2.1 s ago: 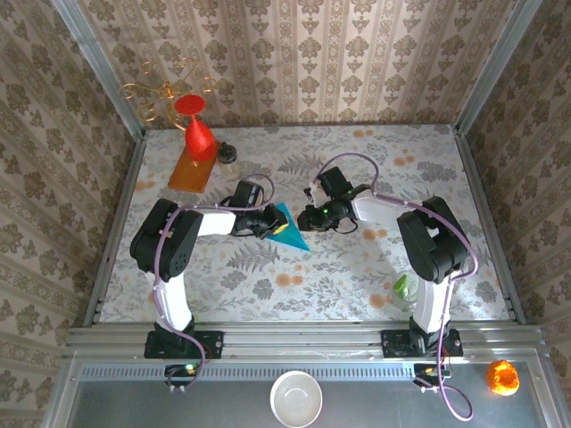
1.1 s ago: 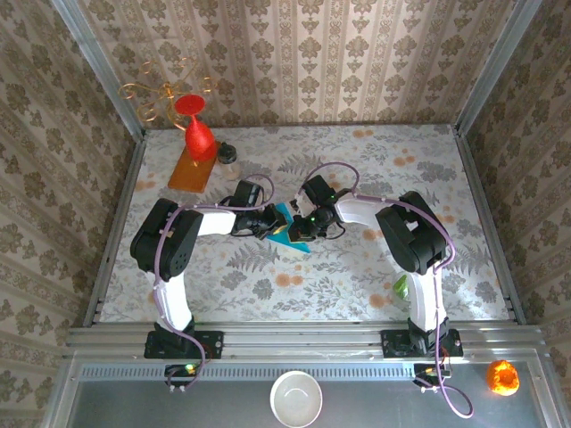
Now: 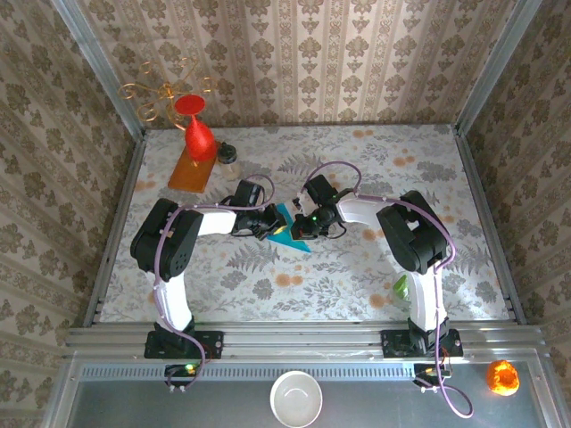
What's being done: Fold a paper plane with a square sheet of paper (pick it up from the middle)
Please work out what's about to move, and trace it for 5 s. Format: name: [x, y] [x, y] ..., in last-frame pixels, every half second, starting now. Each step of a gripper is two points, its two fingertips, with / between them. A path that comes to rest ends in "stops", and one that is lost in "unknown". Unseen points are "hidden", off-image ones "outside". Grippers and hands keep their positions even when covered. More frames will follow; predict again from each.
blue folded paper: [285, 227] [285, 228] [285, 229] [285, 228] [285, 228] [283, 228] [284, 229] [288, 231] [290, 231] [291, 222] [292, 211]
robot's left gripper: [285, 226]/[286, 226] [285, 228]/[285, 227] [285, 228]/[285, 228] [285, 228]/[285, 227] [285, 228]/[286, 227] [273, 221]/[276, 218] [262, 215]/[264, 213] [252, 214]/[256, 210] [253, 226]/[263, 217] [253, 224]/[264, 214] [267, 214]/[278, 204]
robot's right gripper: [294, 237]/[295, 237] [303, 244]/[304, 244] [314, 253]/[315, 253] [312, 246]/[314, 246] [302, 244]/[303, 244] [304, 245]/[305, 245] [306, 246]/[307, 246] [307, 243]/[311, 244] [299, 220]/[307, 220] [294, 226]/[298, 226] [296, 203]/[296, 204]

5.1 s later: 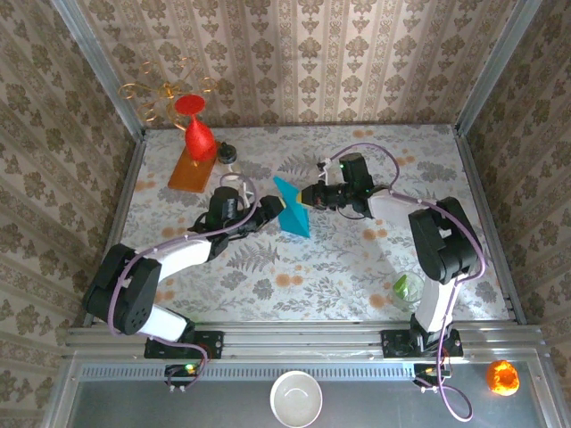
blue folded paper: [293, 209] [289, 194] [288, 188] [289, 186] [280, 185] [262, 190] [264, 203] [269, 210] [273, 216] [277, 221] [280, 220]
robot's left gripper: [273, 213]/[284, 204] [289, 203]/[296, 197] [295, 198]/[298, 195] [295, 196]/[296, 195] [282, 194]/[285, 193] [265, 207]/[267, 208] [259, 217]/[260, 219] [264, 225]/[267, 228] [270, 226]/[278, 232] [283, 227]/[300, 231] [260, 230]/[275, 226]
robot's right gripper: [297, 199]/[297, 199] [296, 185]/[296, 185] [295, 179]/[296, 180] [301, 178]/[304, 183] [329, 179]/[336, 185] [341, 186]/[350, 192] [348, 189]/[357, 195] [348, 191]/[357, 198] [347, 190]/[357, 198] [349, 198]/[360, 206] [320, 213]/[332, 220]

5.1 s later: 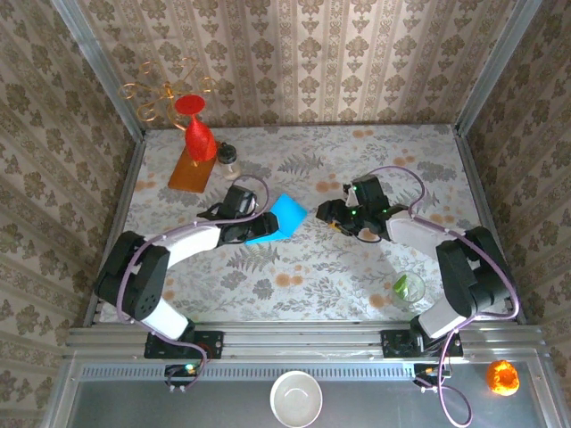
blue folded paper: [280, 220] [279, 219] [284, 223] [293, 229] [292, 229] stops
robot's left gripper: [261, 229]/[276, 225] [262, 227]/[275, 222] [268, 233]/[276, 227] [279, 239]/[283, 236] [281, 235]/[284, 233] [281, 230]/[284, 228] [279, 234]/[282, 231] [278, 233]/[281, 230] [279, 233]/[281, 230] [279, 233]/[282, 230] [274, 230]/[279, 225]
robot's right gripper: [318, 215]/[330, 222] [313, 216]/[325, 223] [310, 221]/[321, 228] [306, 234]/[313, 239] [300, 229]/[306, 232] [301, 230]/[307, 232] [303, 228]/[313, 234] [302, 235]/[310, 242] [299, 233]/[305, 238] [297, 230]/[300, 234] [299, 232]/[299, 233]

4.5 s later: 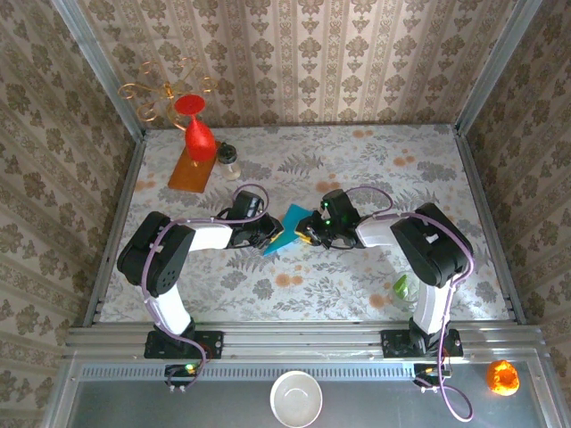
blue folded paper: [290, 227] [289, 226] [293, 225] [298, 225] [301, 224] [300, 225] [299, 226] stops
robot's left gripper: [279, 233]/[282, 230] [274, 230]/[279, 226] [278, 229]/[291, 231] [285, 231]/[300, 243] [292, 235]/[303, 246] [292, 235]/[299, 243] [294, 238]/[297, 242] [293, 238]/[294, 239] [294, 241]/[295, 241] [299, 237]/[300, 237] [302, 235]/[303, 235]
robot's right gripper: [297, 230]/[300, 234] [299, 232]/[299, 233] [302, 228]/[302, 229] [303, 228]/[304, 228] [306, 228]/[306, 228] [306, 228]/[306, 228] [305, 224]/[311, 232] [322, 210]/[333, 222] [324, 217]/[337, 227] [314, 226]/[329, 233] [308, 225]/[324, 230]

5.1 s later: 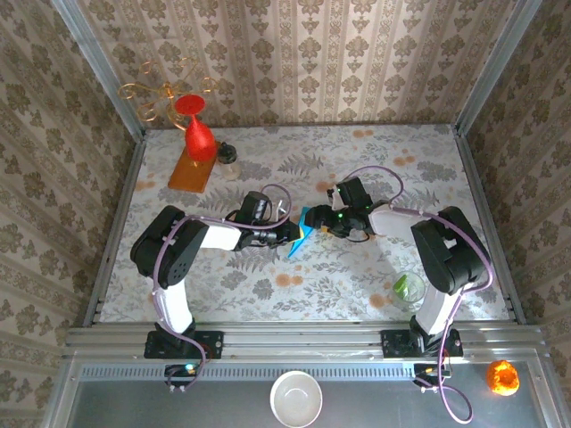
robot's left gripper: [303, 235]/[303, 235] [303, 238]/[303, 238] [302, 239]/[304, 238] [296, 240]/[301, 237] [289, 246]/[299, 243] [289, 250]/[298, 248] [289, 250]/[294, 249] [289, 250]/[293, 249] [288, 244]/[296, 243] stops

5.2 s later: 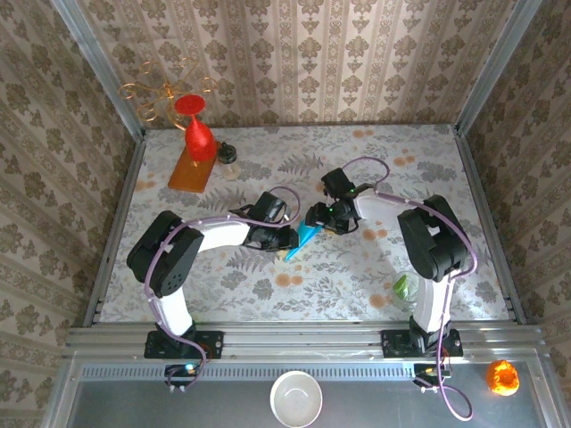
robot's left gripper: [291, 246]/[297, 245] [291, 246]/[297, 245] [291, 246]/[298, 245] [291, 246]/[298, 245] [291, 246]/[298, 245] [291, 246]/[298, 245] [292, 237]/[296, 237] [303, 246]/[303, 246] [301, 245]/[302, 245] [301, 247]/[302, 247] [295, 256]/[295, 256]
robot's right gripper: [312, 223]/[328, 228] [315, 218]/[322, 221] [301, 223]/[304, 224] [304, 224]/[306, 225] [305, 229]/[308, 230] stops

